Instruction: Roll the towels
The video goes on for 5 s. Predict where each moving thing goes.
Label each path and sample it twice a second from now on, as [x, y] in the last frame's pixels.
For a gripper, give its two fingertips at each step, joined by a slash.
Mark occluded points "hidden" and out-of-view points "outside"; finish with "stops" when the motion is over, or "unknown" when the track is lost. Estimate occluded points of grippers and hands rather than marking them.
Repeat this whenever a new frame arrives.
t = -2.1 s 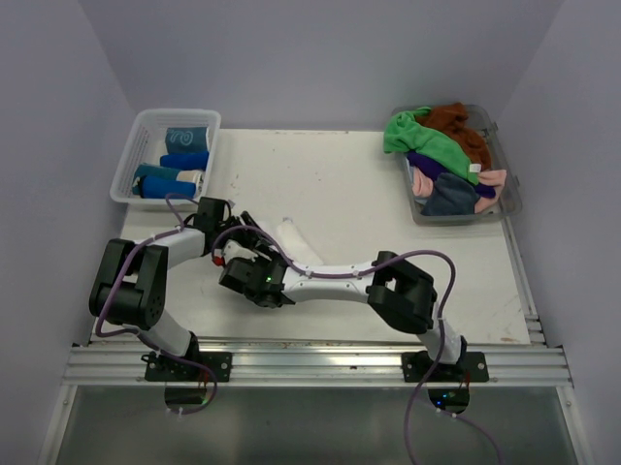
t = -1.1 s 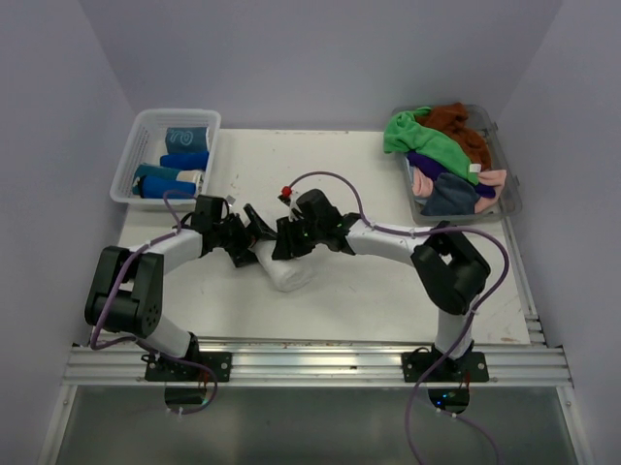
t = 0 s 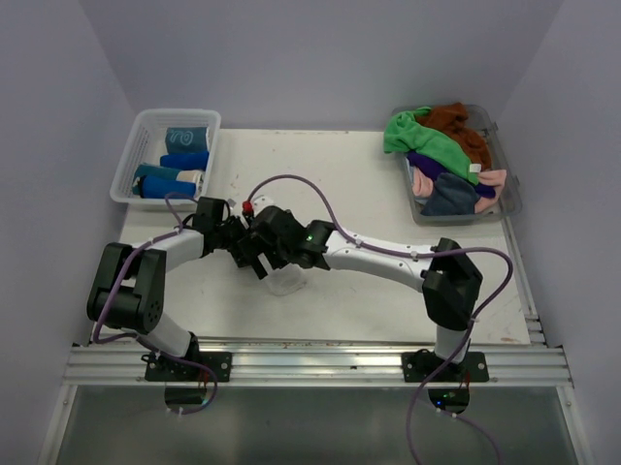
white towel: [270, 256] [270, 256] [269, 255] [269, 254] [266, 251] [264, 252] [264, 252] [263, 253] [262, 250] [256, 202] [191, 123]
robot's left gripper: [264, 258]/[278, 242] [263, 258]/[277, 242] [261, 260]/[277, 241] [261, 260]/[278, 240] [258, 259]/[276, 240] [255, 259]/[274, 240] [254, 259]/[274, 239] [254, 258]/[273, 240] [257, 254]/[270, 241] [254, 210]/[265, 196] [184, 123]/[189, 106]
robot's right gripper: [258, 265]/[286, 245] [259, 274]/[280, 250] [270, 267]/[280, 256] [270, 261]/[282, 255] [270, 255]/[280, 254] [270, 254]/[278, 255] [272, 252]/[277, 256] [271, 252]/[276, 257] [275, 249]/[288, 261] [316, 218]/[339, 223] [331, 233]/[359, 238]

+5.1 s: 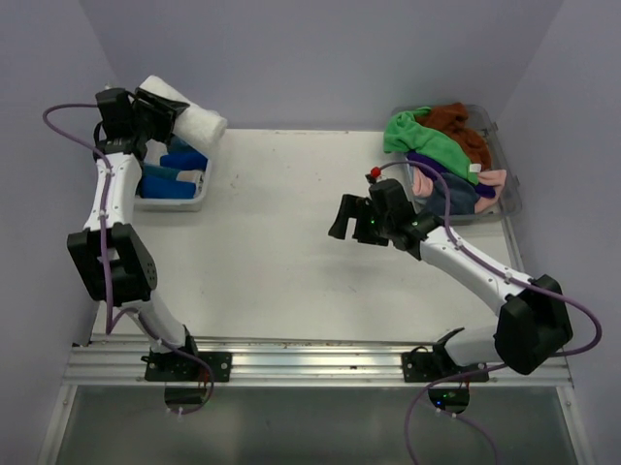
white towel: [182, 113] [174, 124] [166, 136] [168, 145] stops
green towel: [427, 142] [427, 142] [427, 142] [427, 142] [427, 142] [427, 142] [427, 142] [427, 142] [427, 142] [423, 141] [422, 121]
robot's left gripper: [183, 123]/[187, 106] [175, 136]/[177, 118] [164, 143]/[165, 126] [169, 156]/[171, 139] [171, 159]/[173, 141] [170, 162]/[173, 138] [163, 150]/[166, 124] [223, 142]/[243, 125] [292, 197]/[317, 195] [286, 211]/[311, 209] [274, 203]/[299, 200]
robot's right gripper: [331, 233]/[359, 237] [324, 231]/[353, 234] [319, 232]/[348, 235] [318, 234]/[346, 236] [317, 234]/[346, 236] [318, 235]/[347, 237] [322, 237]/[351, 239] [352, 213]/[385, 216] [402, 141]/[428, 157] [410, 139]/[412, 140] [434, 95]/[435, 96]

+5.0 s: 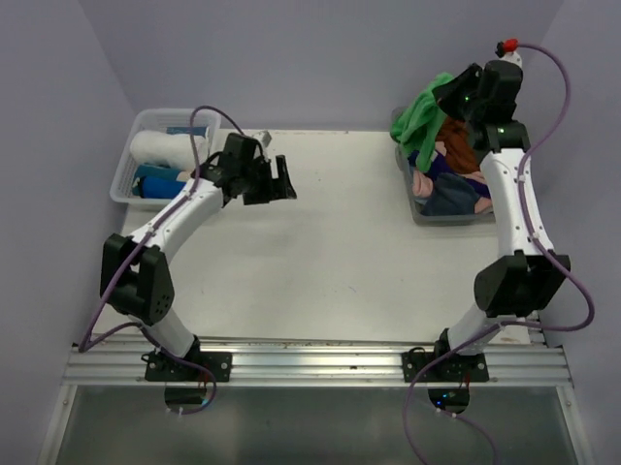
green towel: [422, 120] [395, 148] [291, 244] [288, 244] [287, 231] [274, 167] [296, 241] stops
robot's left gripper: [270, 200]/[295, 195] [216, 168]/[242, 159] [214, 190]/[239, 181] [249, 245]/[269, 239] [261, 207]/[261, 207] [232, 177]/[249, 176] [231, 227]/[250, 221] [211, 223]/[230, 214] [212, 212]/[226, 206] [212, 208]/[226, 202] [219, 207]/[219, 207]
robot's right gripper: [436, 92]/[437, 92] [390, 118]/[391, 118] [298, 221]/[319, 219] [311, 252]/[332, 251] [313, 212]/[313, 212] [350, 178]/[350, 178] [372, 235]/[392, 236] [358, 240]/[377, 241] stops

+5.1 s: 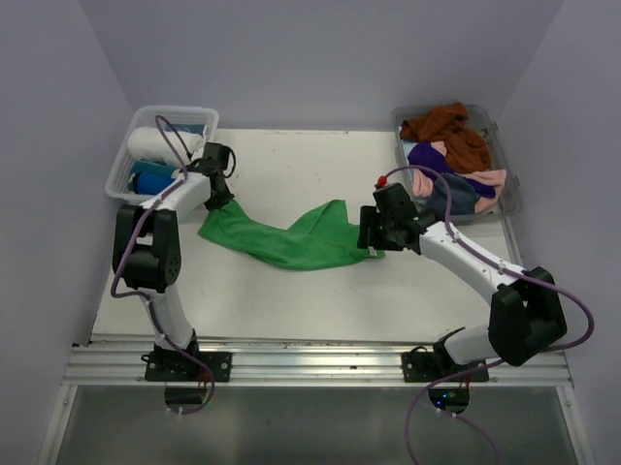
green towel: [296, 241] [296, 241] [296, 241] [296, 223] [298, 195] [304, 217] [305, 265] [304, 268] [305, 246] [310, 205] [309, 244]
robot's left gripper: [219, 205]/[219, 205] [213, 217]/[213, 217] [215, 223]/[215, 223] [212, 220]/[212, 220] [178, 148]/[178, 148] [143, 162]/[143, 162] [144, 200]/[144, 200] [209, 229]/[209, 229] [202, 199]/[202, 199] [179, 158]/[179, 158] [156, 197]/[156, 197]
robot's right gripper: [359, 244]/[379, 245] [372, 250]/[390, 257] [370, 249]/[381, 260] [378, 247]/[378, 247] [416, 171]/[416, 171] [463, 198]/[463, 198] [459, 237]/[459, 237] [407, 225]/[407, 225] [400, 194]/[400, 195] [443, 177]/[443, 177] [470, 235]/[470, 235]

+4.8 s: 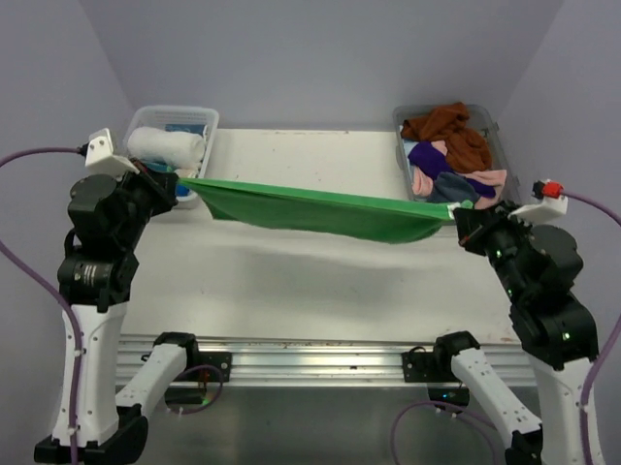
green towel: [316, 209] [302, 282] [303, 263] [302, 256] [304, 266] stops
robot's left gripper: [173, 173]/[173, 173] [175, 211]/[175, 211] [202, 225]/[202, 225] [202, 208]/[202, 208] [203, 237]/[203, 237] [207, 255]/[207, 255] [201, 272]/[219, 259] [210, 251]/[223, 242] [225, 274]/[238, 265] [222, 286]/[234, 278] [221, 275]/[231, 268]
robot's right gripper: [459, 207]/[459, 207] [441, 244]/[441, 244] [398, 224]/[398, 224] [394, 206]/[394, 206] [405, 237]/[405, 237] [405, 251]/[405, 251] [402, 262]/[410, 265] [397, 253]/[407, 256] [378, 266]/[388, 269] [378, 278]/[388, 280] [380, 267]/[389, 269]

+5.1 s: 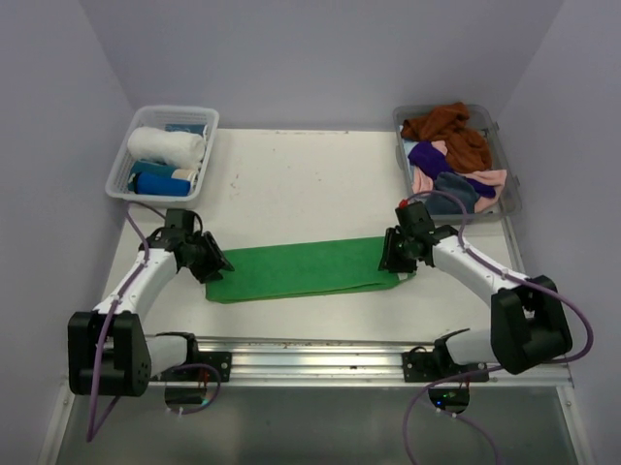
green towel: [307, 269] [307, 269] [307, 269] [308, 268] [298, 268] [286, 268] [282, 268] [297, 266] [299, 265] [309, 263] [323, 261]
robot's left gripper: [223, 276]/[232, 269] [221, 279]/[230, 272] [225, 276]/[233, 270] [229, 274]/[235, 269] [234, 271]/[240, 266] [232, 270]/[239, 265] [211, 265]/[213, 263] [256, 268]/[256, 268] [250, 271]/[251, 271] [243, 268]/[244, 267] [245, 263]/[246, 263]
robot's right gripper: [380, 268]/[389, 270] [392, 262]/[406, 267] [400, 269]/[413, 276] [407, 266]/[407, 266] [362, 248]/[362, 248] [298, 254]/[298, 254] [299, 252]/[299, 252] [301, 246]/[301, 246] [311, 241]/[311, 241] [378, 221]/[378, 221] [418, 229]/[418, 229]

